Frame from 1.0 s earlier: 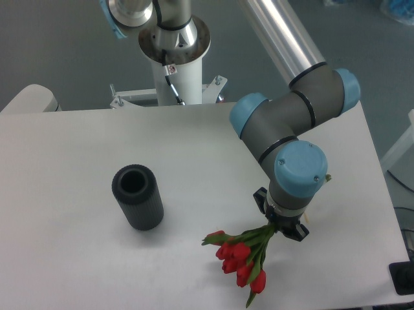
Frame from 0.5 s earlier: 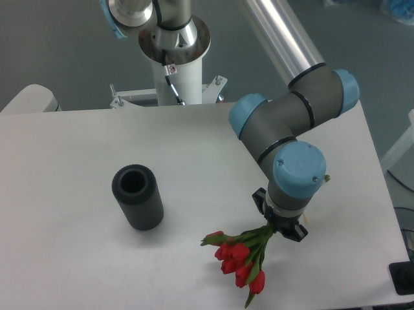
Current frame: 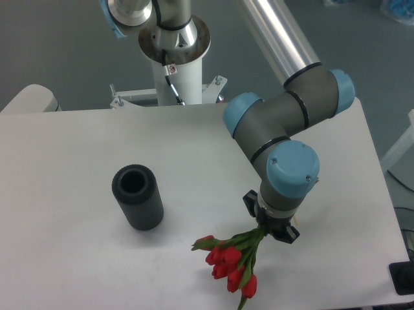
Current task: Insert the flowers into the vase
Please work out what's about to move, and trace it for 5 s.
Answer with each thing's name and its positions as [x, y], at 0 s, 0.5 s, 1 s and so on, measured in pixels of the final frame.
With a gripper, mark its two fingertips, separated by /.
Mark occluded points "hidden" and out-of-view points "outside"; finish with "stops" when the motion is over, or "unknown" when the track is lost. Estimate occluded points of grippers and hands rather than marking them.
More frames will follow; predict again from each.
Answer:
red tulip bouquet: [243, 251] [215, 263] [181, 271] [156, 258] [149, 218] [144, 155] [135, 143] [129, 141] [124, 144] [121, 149] [121, 155]
gripper: [265, 228]/[265, 228] [238, 236]/[238, 236] [203, 249]/[203, 249] [173, 246]/[173, 246] [158, 220]/[158, 220] [143, 171]/[143, 171] [133, 164]/[133, 164] [126, 161]/[126, 161] [125, 163]/[125, 163] [123, 172]/[122, 170] [126, 185]/[125, 182]

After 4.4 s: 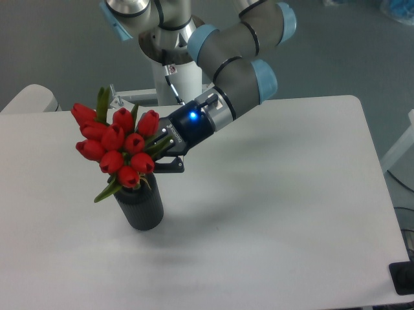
red tulip bouquet: [120, 147] [121, 154] [122, 160] [122, 169] [124, 179] stops
gripper: [122, 170]/[121, 168] [126, 183]/[125, 180] [128, 187]/[125, 183] [130, 187]/[122, 174] [138, 192]/[121, 163] [155, 192]/[133, 161] [187, 191]/[161, 161] [226, 201]/[195, 170] [265, 215]/[232, 188] [288, 223]/[254, 197] [294, 223]/[263, 196]

